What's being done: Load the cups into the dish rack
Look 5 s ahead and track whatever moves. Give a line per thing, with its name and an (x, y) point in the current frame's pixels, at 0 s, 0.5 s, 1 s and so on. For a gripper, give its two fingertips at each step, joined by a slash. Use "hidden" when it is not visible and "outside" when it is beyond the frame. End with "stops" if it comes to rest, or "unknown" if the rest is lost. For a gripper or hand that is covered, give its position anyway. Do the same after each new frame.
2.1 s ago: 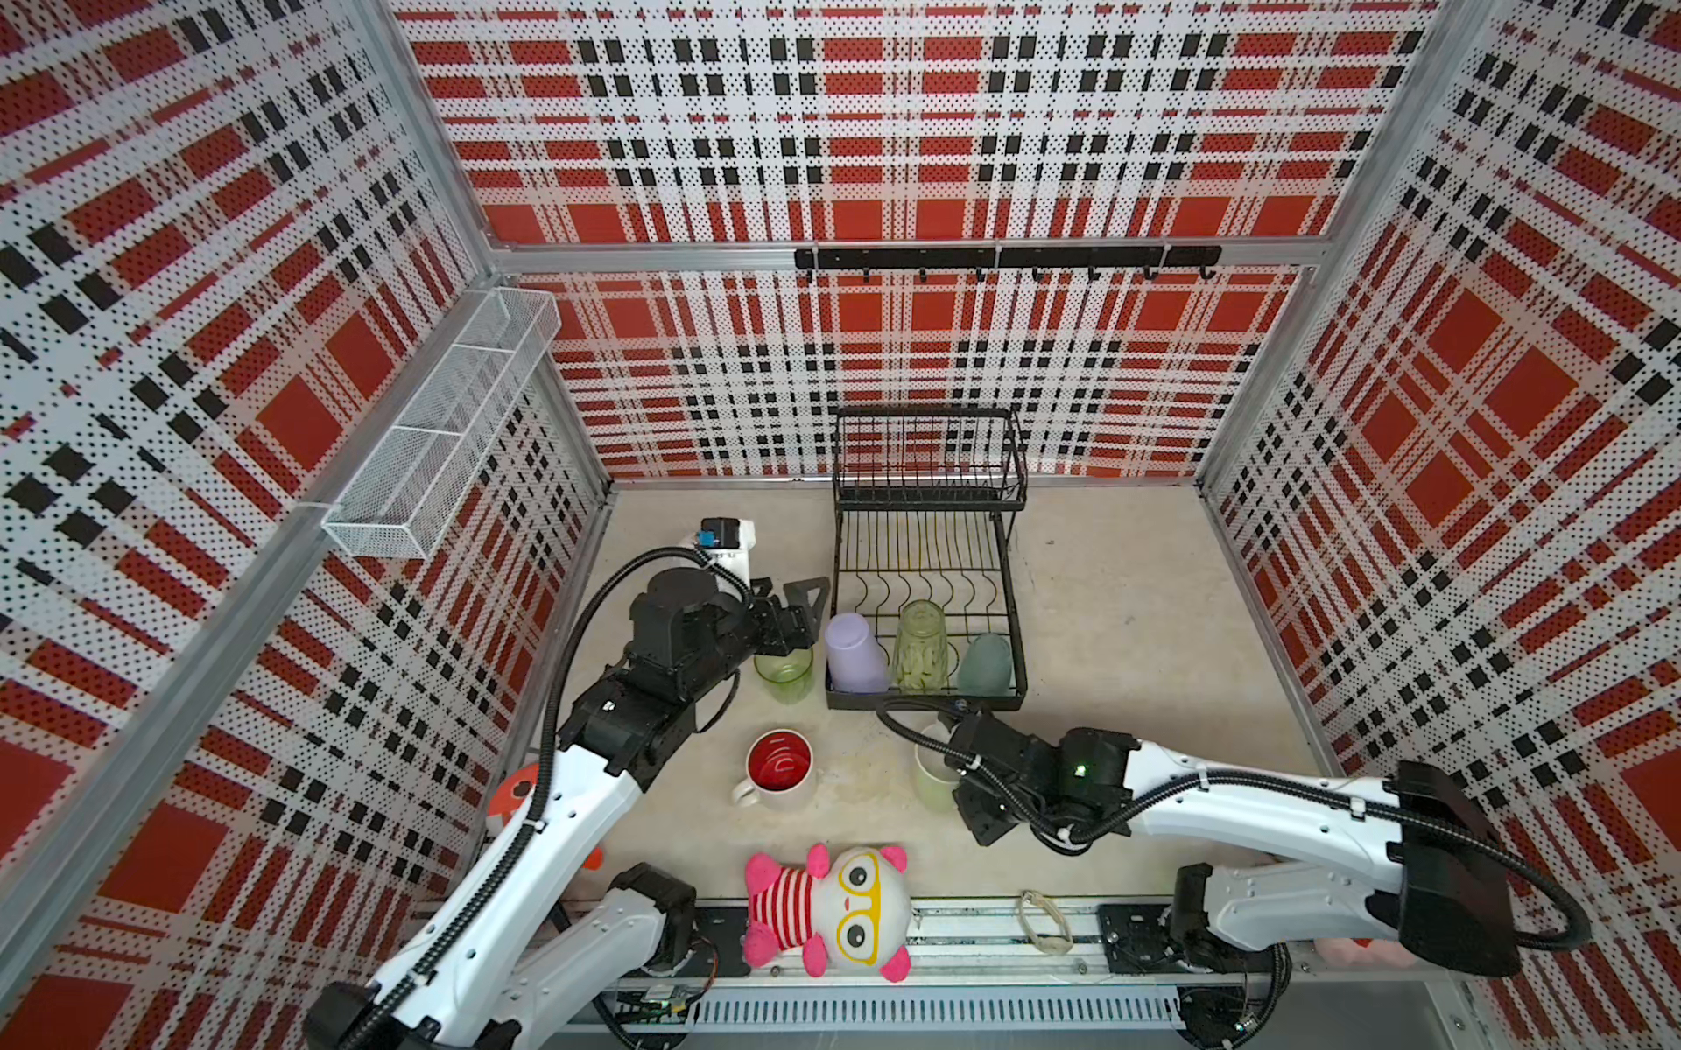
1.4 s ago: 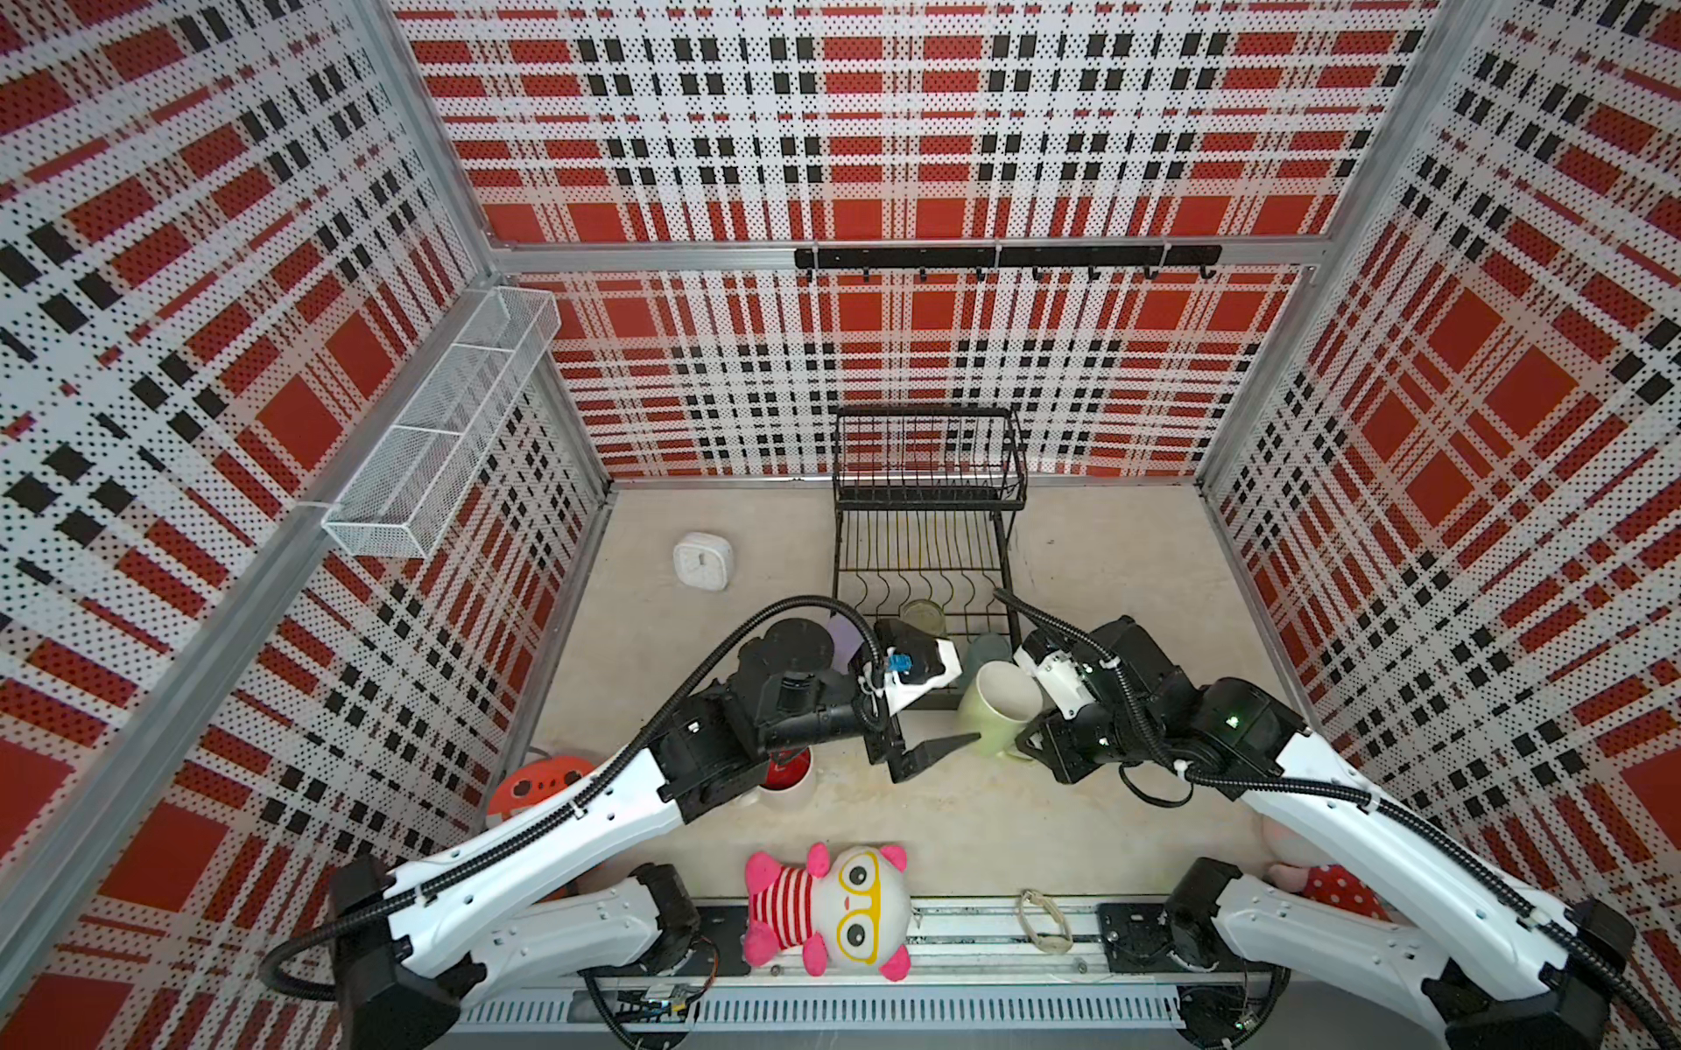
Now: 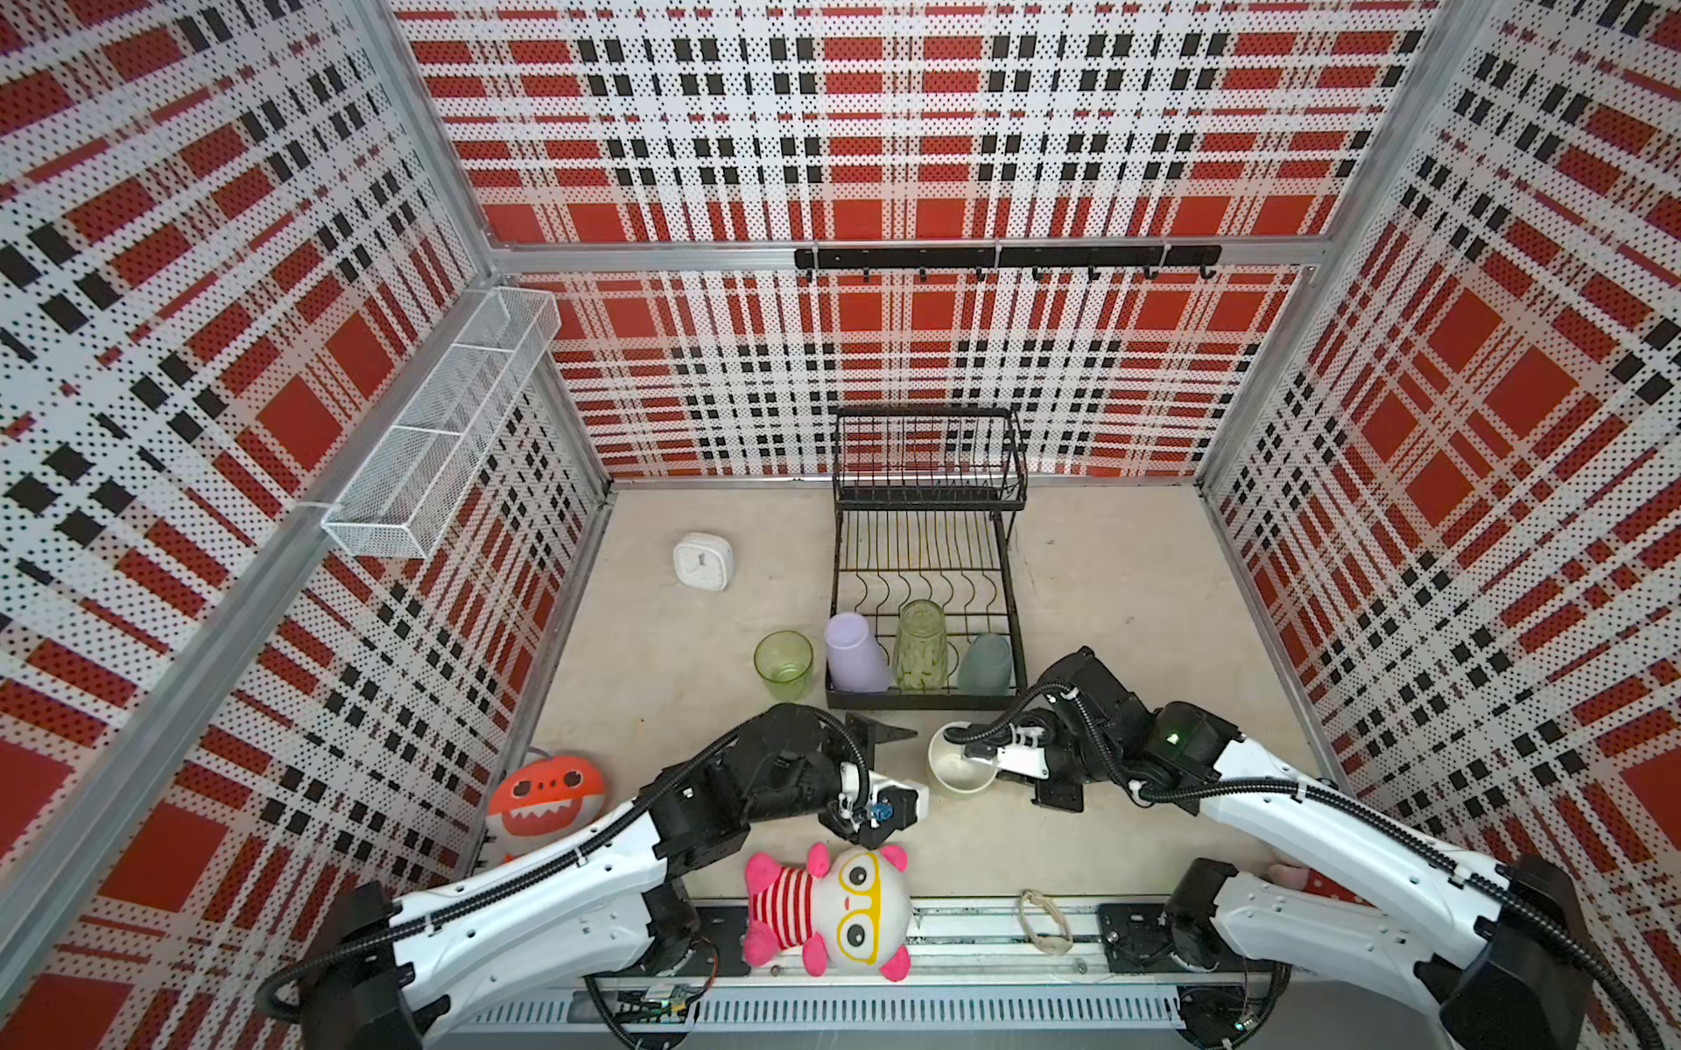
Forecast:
light green mug: (964, 761) (960, 771) (962, 774) (965, 774) (977, 772) (995, 767) (1012, 763) (1035, 716) (1065, 678) (1074, 657) (1071, 638)
robot's left gripper: (915, 736)/(912, 811) (917, 750)/(912, 825) (926, 752)/(919, 823) (965, 754)/(960, 818) (959, 776)/(958, 811) (960, 784)/(959, 809) (983, 795)/(983, 802) (1021, 739)/(1023, 746) (1069, 708)/(1071, 714) (1081, 691)/(1083, 697) (1072, 684)/(1075, 690)
robot's right gripper: (1000, 775)/(1000, 765) (993, 792)/(993, 782) (994, 791)/(1001, 726) (1054, 641)/(1107, 636) (1060, 647)/(1103, 687) (1048, 714)/(1084, 766) (1047, 701)/(1065, 763) (1083, 648)/(1110, 712) (1111, 631)/(1130, 671) (1107, 647)/(1122, 678) (1097, 640)/(1102, 650)

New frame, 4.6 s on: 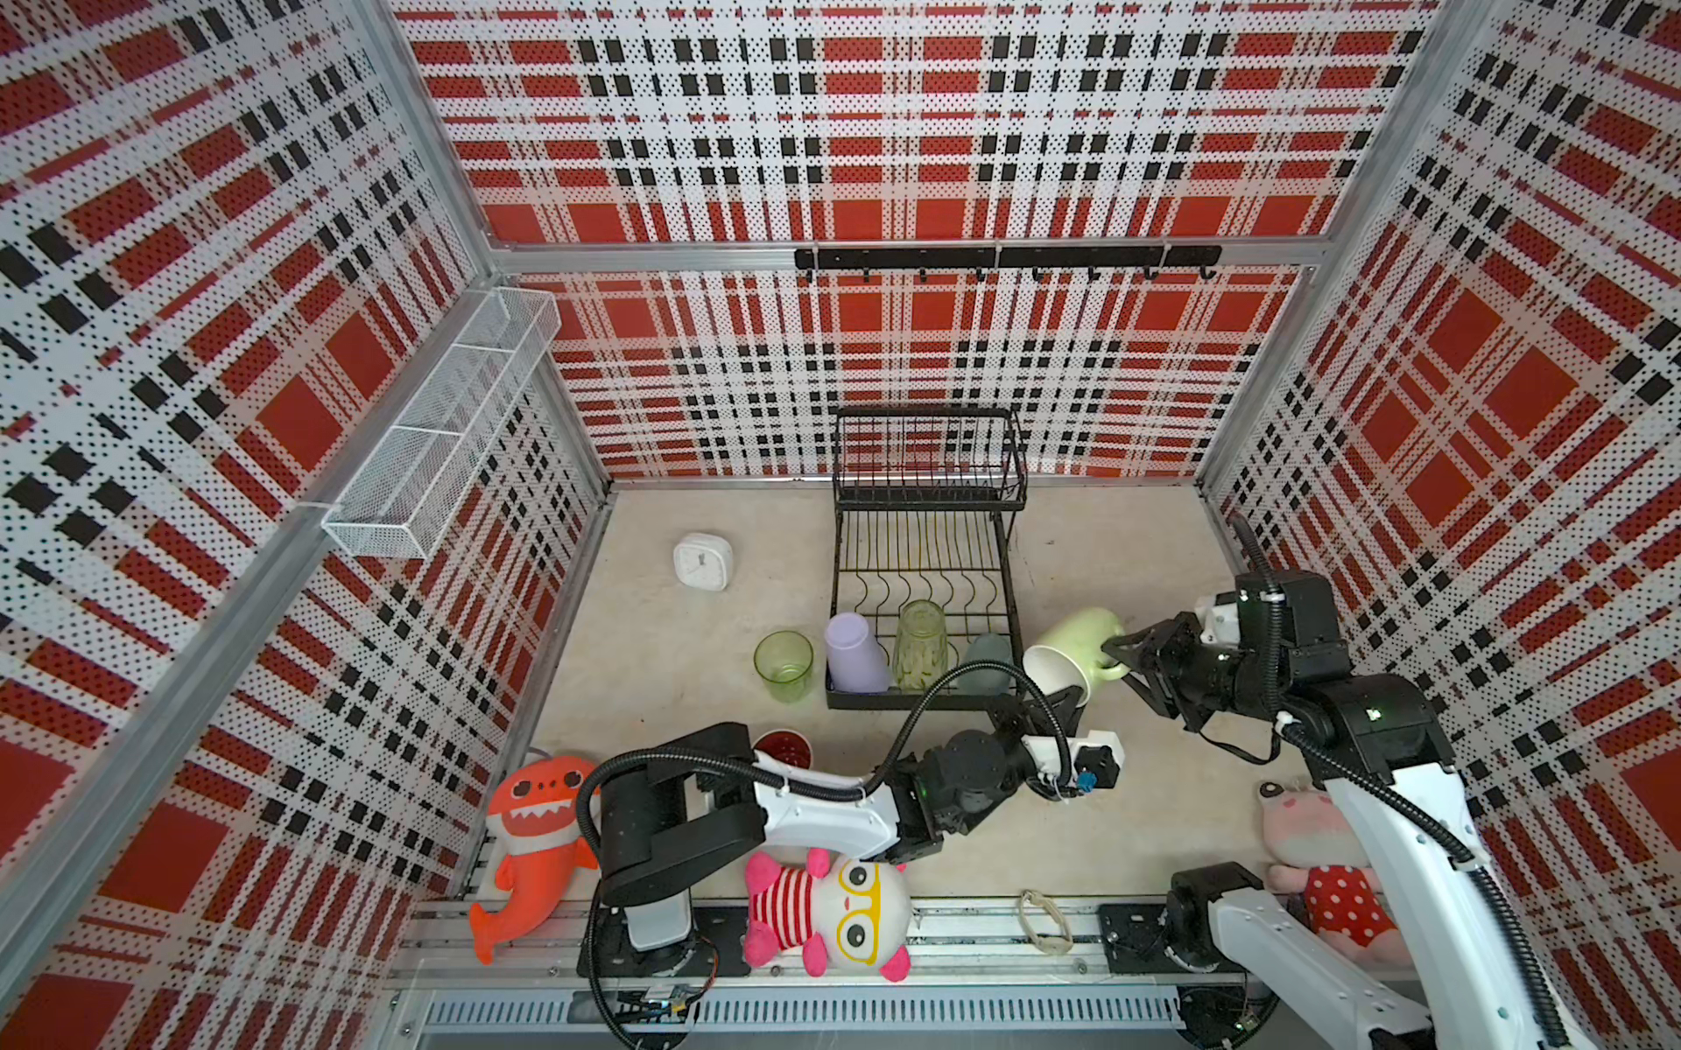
light green mug: (1074, 654) (1070, 635) (1062, 612) (1039, 574) (1011, 567) (984, 579) (967, 580) stops
robot's left gripper: (1080, 691)/(1083, 697) (1070, 681)/(1074, 689) (1060, 655)/(1098, 711) (1005, 624)/(1071, 696) (846, 535)/(930, 565) (690, 562)/(771, 556) (689, 580)/(765, 574) (697, 582)/(771, 576) (698, 586)/(773, 582) stops
robot's right gripper: (1105, 647)/(1116, 668) (1095, 639)/(1100, 648) (1097, 600)/(1102, 607) (1067, 562)/(1074, 563) (1031, 558)/(1037, 553) (1000, 589)/(1005, 583) (983, 595)/(987, 589) (973, 582)/(978, 576) (976, 584)/(983, 579) (979, 591)/(985, 586) (987, 604)/(995, 598)

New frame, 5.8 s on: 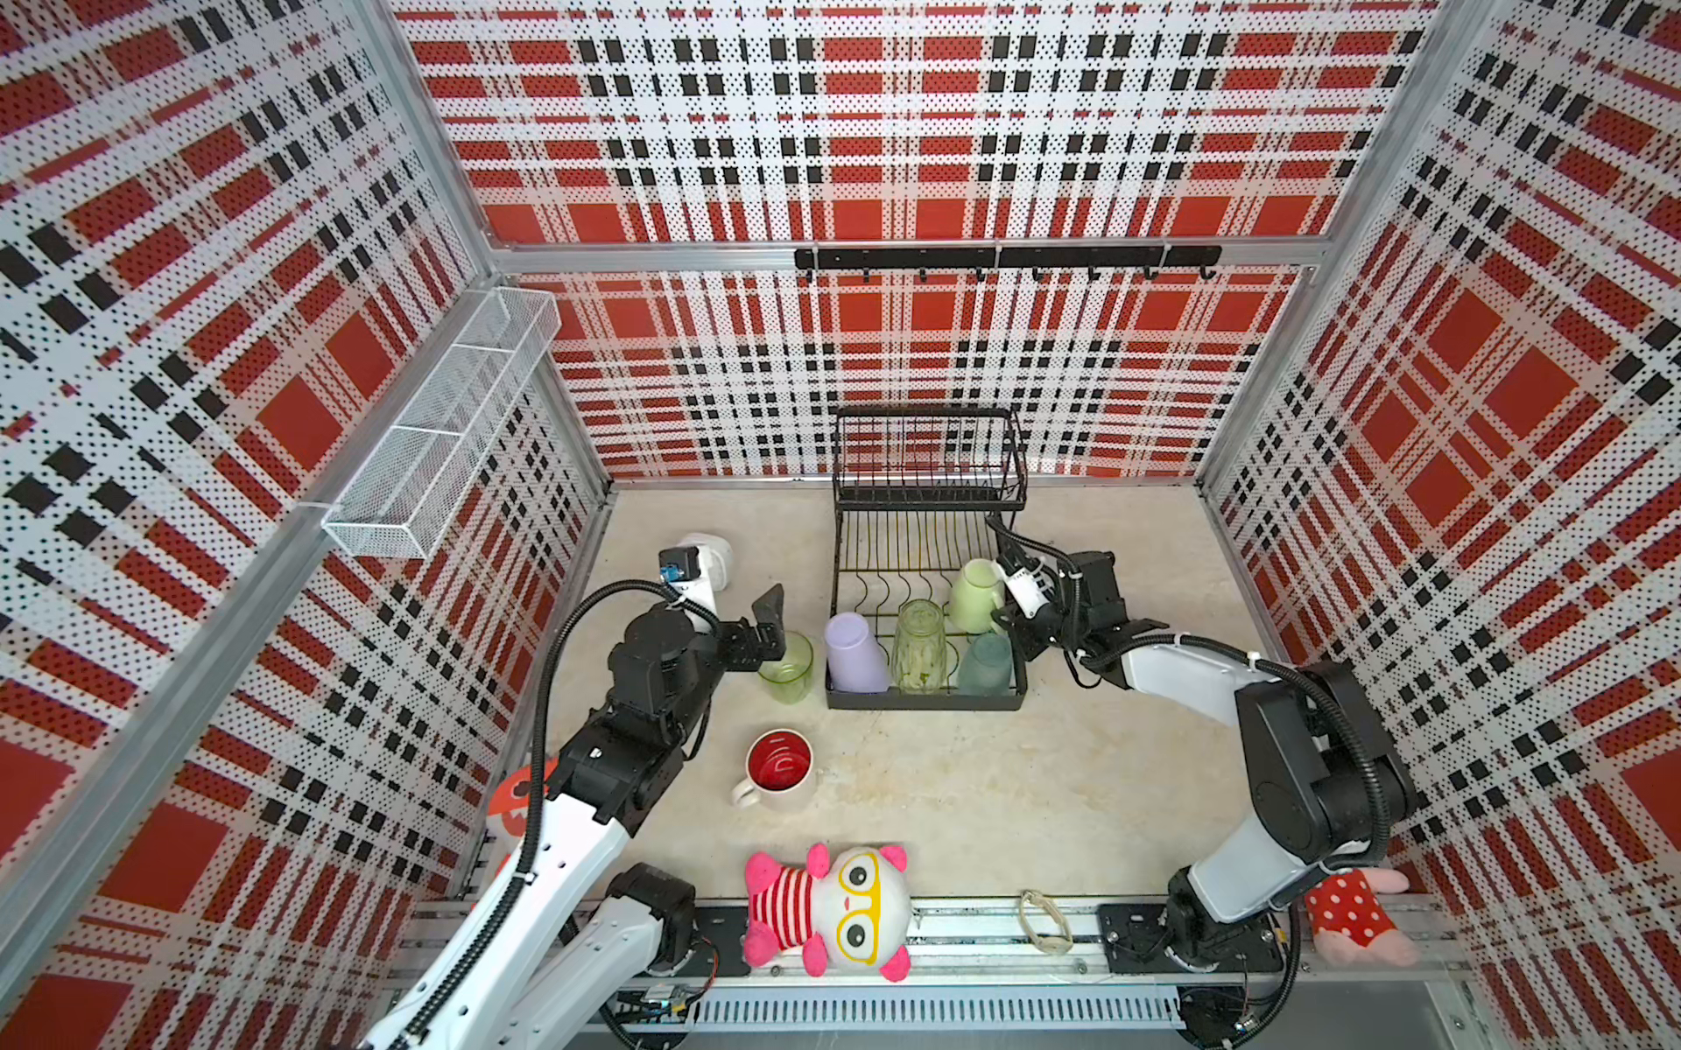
white mug with red interior: (777, 766) (777, 766) (777, 766) (777, 766) (777, 766) (777, 766) (777, 766) (782, 764) (796, 739) (842, 668) (920, 586)
robot's left gripper: (706, 591)/(779, 589) (704, 592)/(777, 589) (688, 606)/(762, 600) (629, 630)/(691, 594) (611, 652)/(663, 602) (629, 668)/(679, 619) (650, 677)/(699, 632) (660, 672)/(707, 629) (655, 627)/(702, 587) (698, 592)/(736, 555) (835, 589)/(858, 568)
robot's right gripper: (995, 615)/(1001, 610) (995, 616)/(1010, 605) (1020, 563)/(1074, 543) (971, 547)/(1016, 541) (826, 676)/(883, 644) (784, 733)/(837, 712) (784, 750)/(807, 740) (805, 751)/(813, 748) (827, 745)/(832, 743) (891, 639)/(896, 635) (953, 572)/(960, 568)

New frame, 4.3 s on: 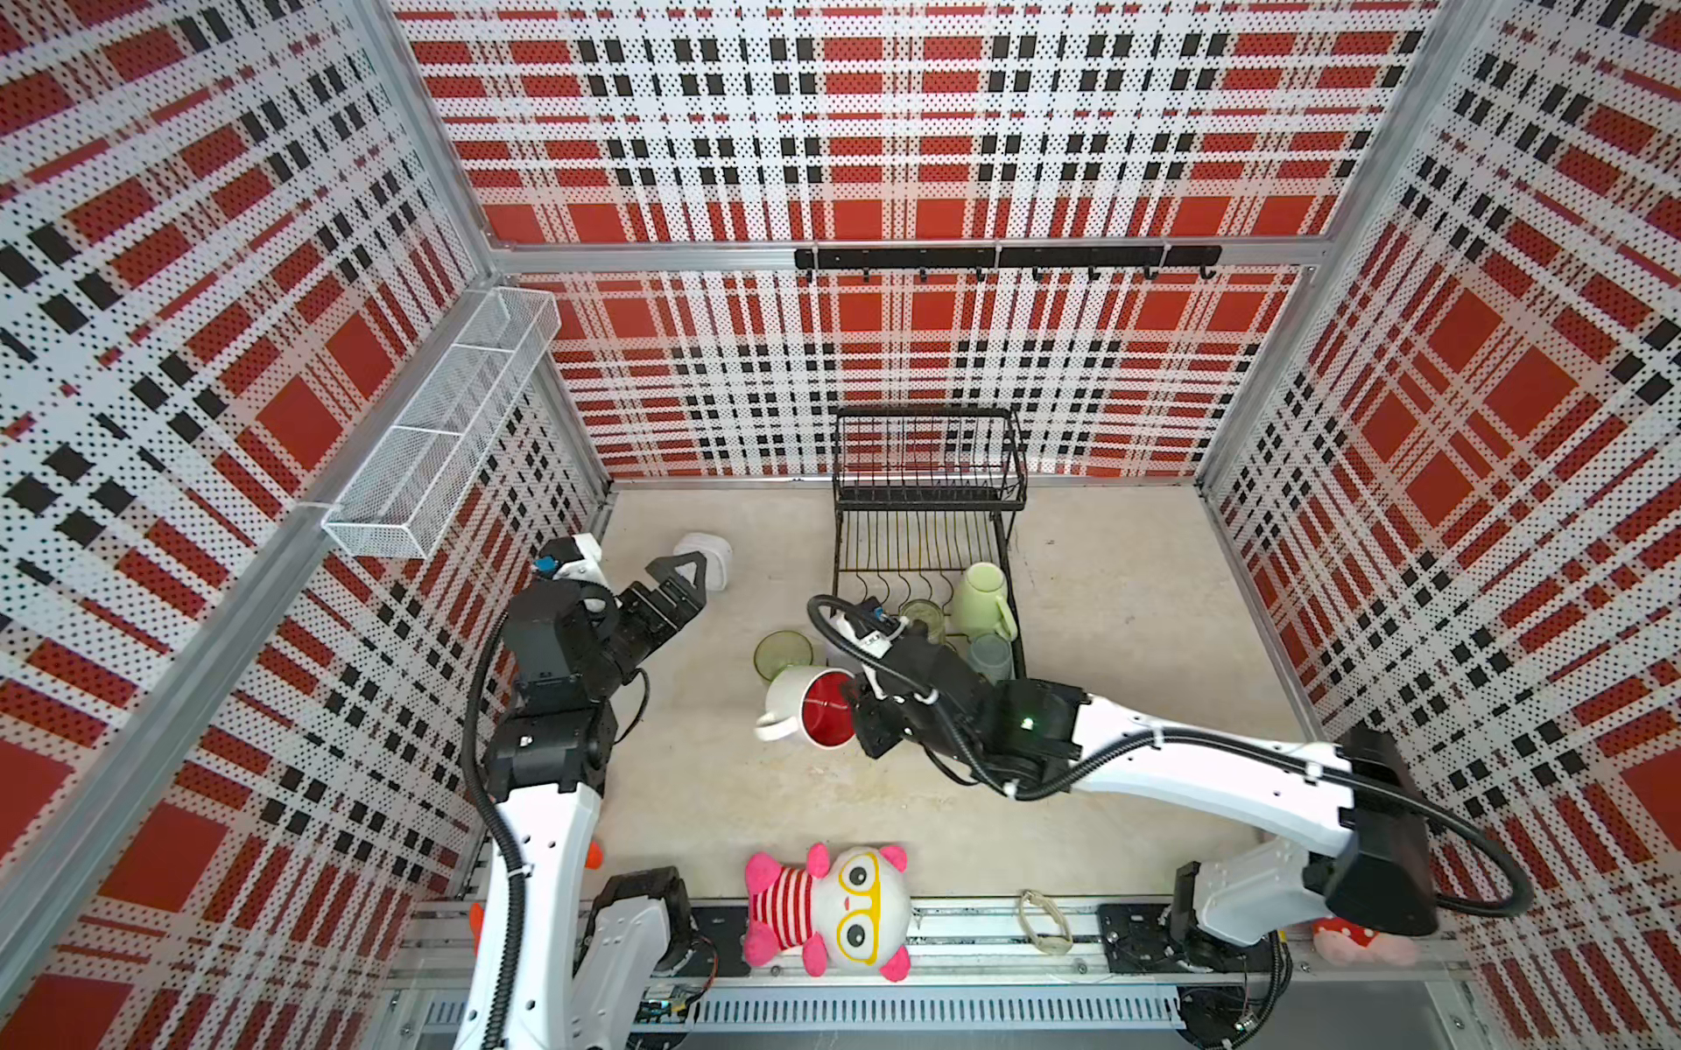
white mug with red interior: (809, 706) (892, 610) (955, 572) (967, 573) (956, 581) (943, 587) (928, 585) (874, 547) (840, 535) (846, 554) (857, 564)
robot's left gripper: (659, 597)/(703, 558) (786, 585)/(814, 557) (866, 590)/(881, 576) (921, 620)/(925, 621) (913, 620)/(924, 616) (904, 609)/(907, 607) (886, 605)/(888, 604) (846, 564)/(851, 561) (812, 554)/(823, 556) (823, 572)/(833, 576) (842, 575)/(851, 580)
robot's right gripper: (843, 685)/(849, 682) (938, 590)/(944, 586) (994, 561)/(1002, 558) (1009, 566)/(1017, 563) (995, 569)/(1003, 565) (983, 577)/(990, 572) (964, 584)/(980, 573) (929, 622)/(991, 571) (981, 623)/(1058, 574) (1017, 624)/(1098, 579) (1030, 624)/(1113, 581)

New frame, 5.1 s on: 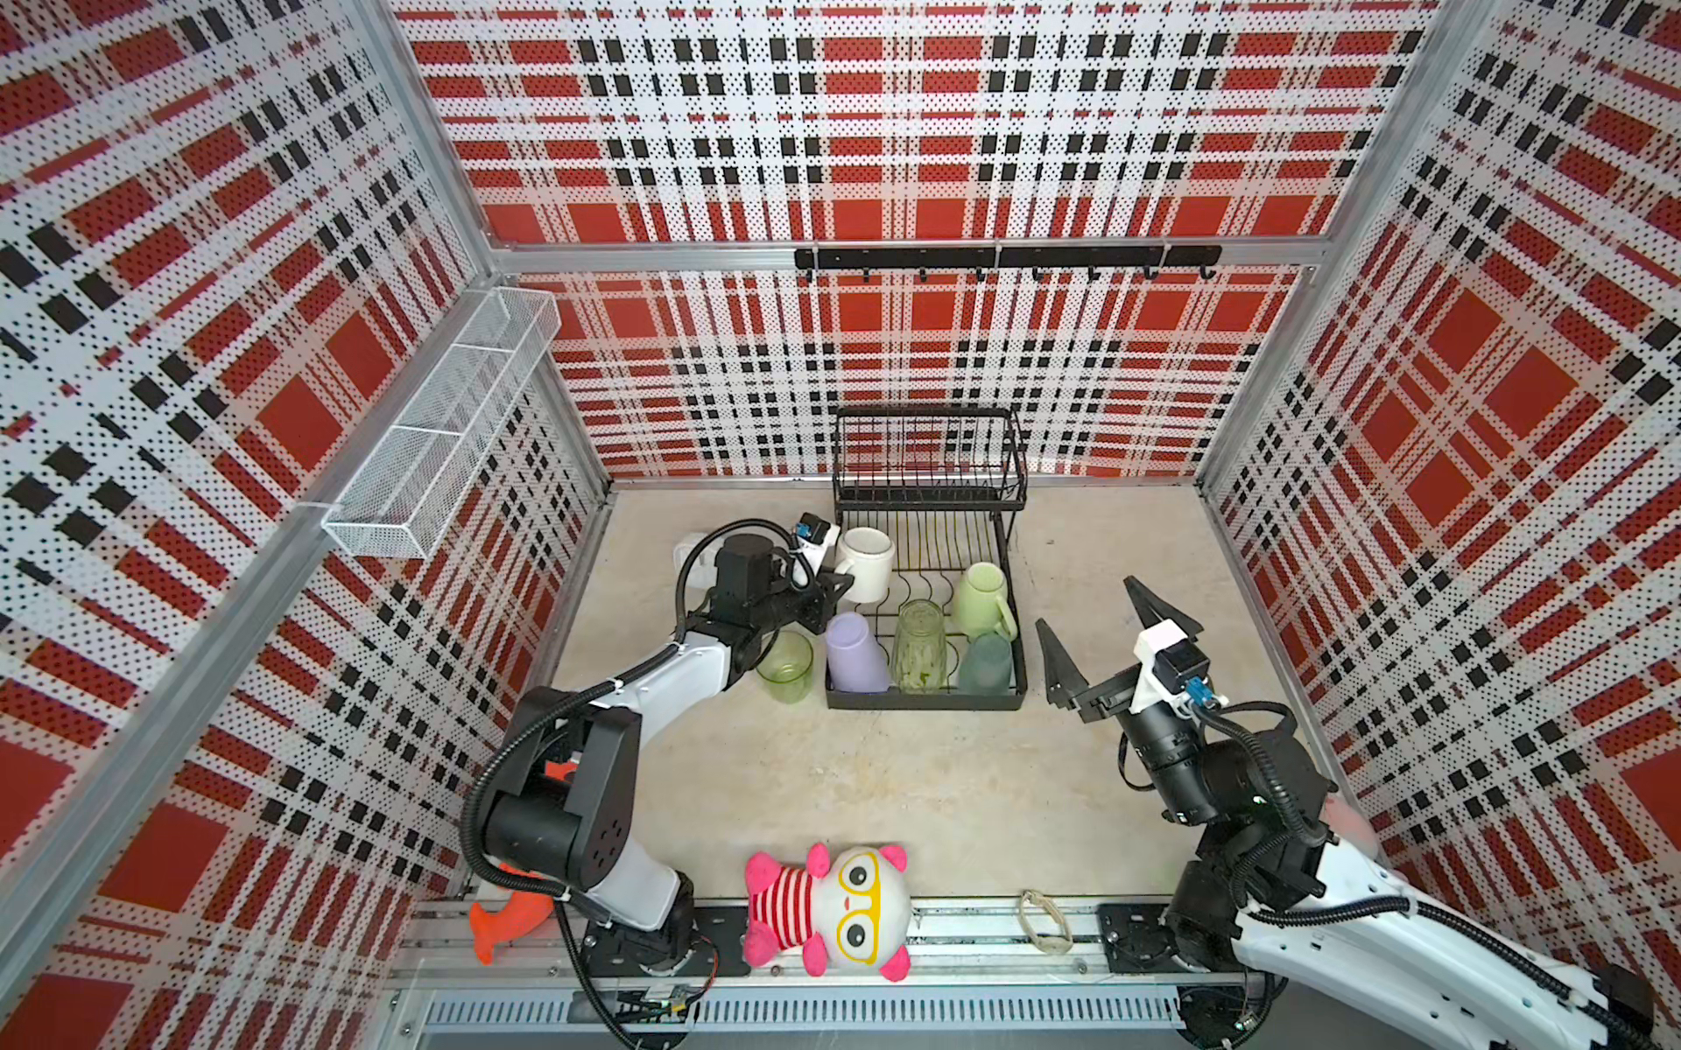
white mug with red interior: (862, 564) (871, 576) (870, 580) (871, 584) stops
robot's left gripper: (845, 575)/(853, 580) (852, 588)/(860, 594) (848, 589)/(856, 594) (851, 597)/(859, 602) (850, 595)/(862, 602) (846, 589)/(861, 598) (806, 518)/(836, 529) (717, 597)/(750, 586) (750, 649)/(779, 639) (756, 658)/(781, 651) (754, 656)/(759, 655)
robot's right gripper: (1037, 622)/(1121, 581) (1056, 622)/(1142, 584) (1055, 626)/(1141, 587) (1055, 626)/(1141, 587) (1057, 628)/(1142, 589) (1055, 629)/(1141, 590) (985, 634)/(1056, 580) (957, 644)/(1021, 589) (967, 638)/(1033, 588) (975, 634)/(1044, 585) (988, 635)/(1060, 590)

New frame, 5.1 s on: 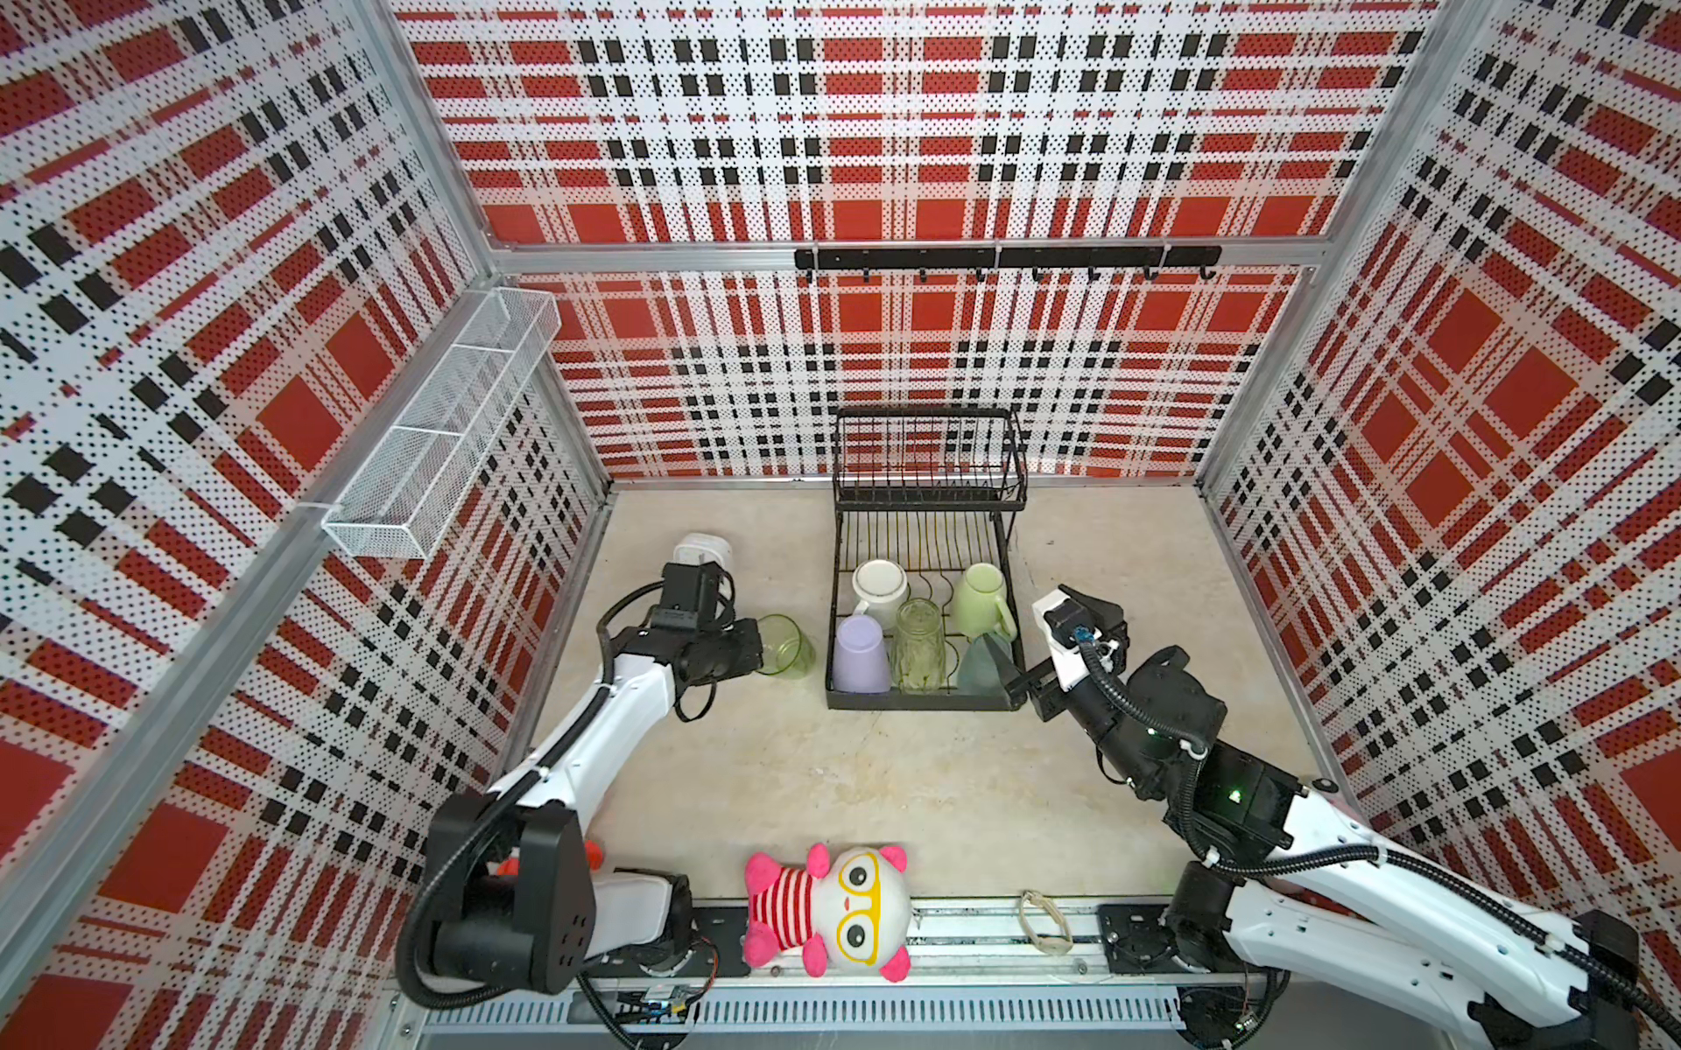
translucent green tumbler: (783, 646) (814, 578) (911, 576) stops
robot's left gripper: (751, 652)/(755, 650) (769, 562)/(773, 562) (874, 560)/(876, 561) (882, 552)/(883, 553) (879, 557)/(881, 558) (875, 555)/(877, 555) (876, 554)/(877, 554) (875, 553)/(877, 553) (877, 558)/(878, 558) stops
robot's right gripper: (987, 635)/(1060, 589) (970, 593)/(1034, 559) (993, 536)/(980, 553) (987, 530)/(953, 558) (952, 534)/(929, 558) (956, 537)/(927, 563) (950, 547)/(927, 567) stops

